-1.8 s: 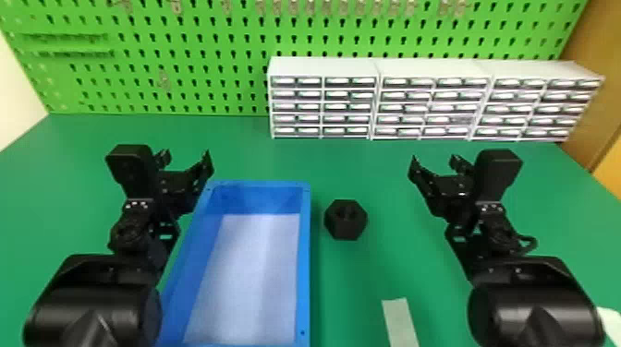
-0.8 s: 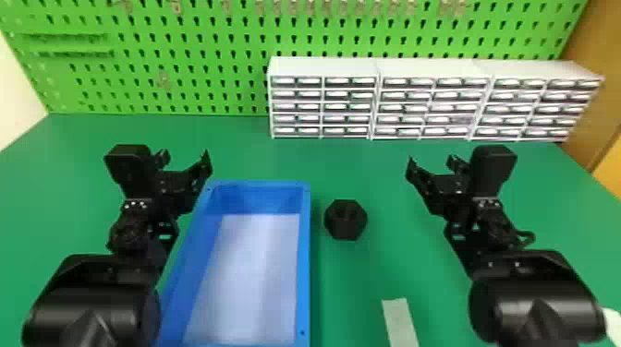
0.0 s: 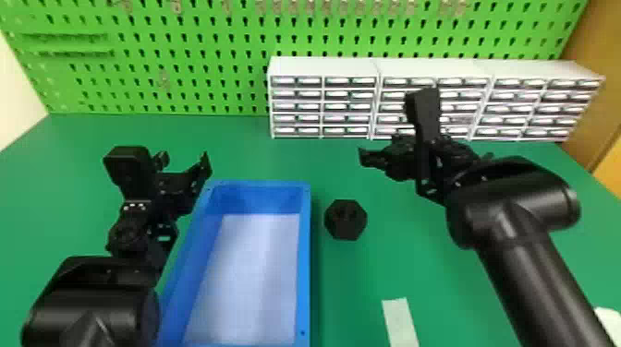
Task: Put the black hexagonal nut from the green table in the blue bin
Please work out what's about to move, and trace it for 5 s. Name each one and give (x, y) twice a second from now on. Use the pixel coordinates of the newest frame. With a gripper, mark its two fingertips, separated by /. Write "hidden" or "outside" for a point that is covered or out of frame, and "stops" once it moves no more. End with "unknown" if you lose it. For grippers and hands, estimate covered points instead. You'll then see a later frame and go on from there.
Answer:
robot's right gripper: (361, 150)/(390, 139) (345, 163)/(370, 149) (343, 178)/(366, 164) (344, 194)/(366, 178) (345, 202)/(368, 186) (342, 204)/(365, 188) (340, 209)/(363, 193) (343, 212)/(365, 197) (344, 214)/(365, 200) (349, 214)/(356, 209) (350, 215)/(356, 210)

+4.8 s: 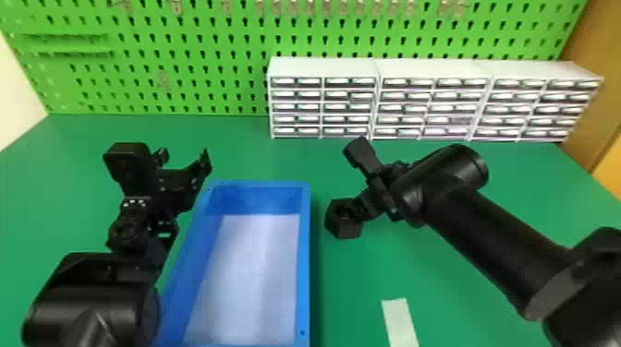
black hexagonal nut: (344, 219) (349, 208) (353, 197) (356, 179) (350, 149) (323, 129) (280, 139) (250, 172) (239, 208) (241, 227) (248, 235)
robot's right gripper: (350, 214)/(356, 209) (351, 215)/(357, 210) (357, 197)/(362, 193) (365, 173)/(370, 170) (361, 138)/(367, 134) (330, 115)/(335, 110) (284, 126)/(289, 120) (248, 160)/(253, 154) (242, 195)/(246, 188) (243, 216)/(247, 209) (244, 224)/(257, 202)

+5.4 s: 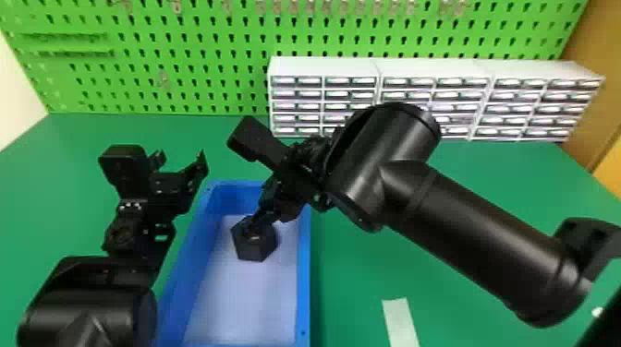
robot's right gripper: (245, 225)/(264, 192) (245, 219)/(264, 187) (258, 193)/(281, 165) (295, 165)/(320, 144) (335, 147)/(363, 133) (363, 140)/(392, 128) (381, 132)/(412, 125) (397, 131)/(432, 127) (411, 135)/(449, 133) (415, 139)/(454, 138) (415, 142)/(454, 143)

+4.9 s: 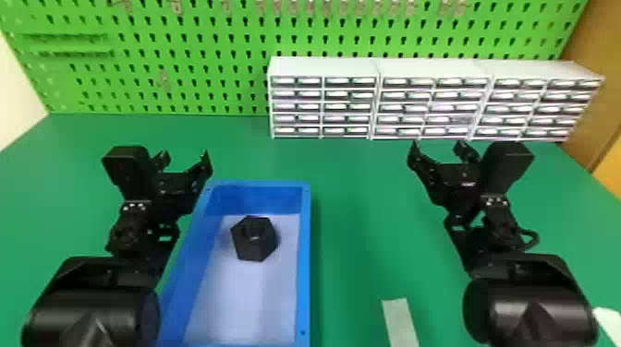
robot's right gripper: (415, 142)/(455, 142) (415, 145)/(454, 145) (414, 153)/(453, 153) (418, 159)/(457, 158) stops

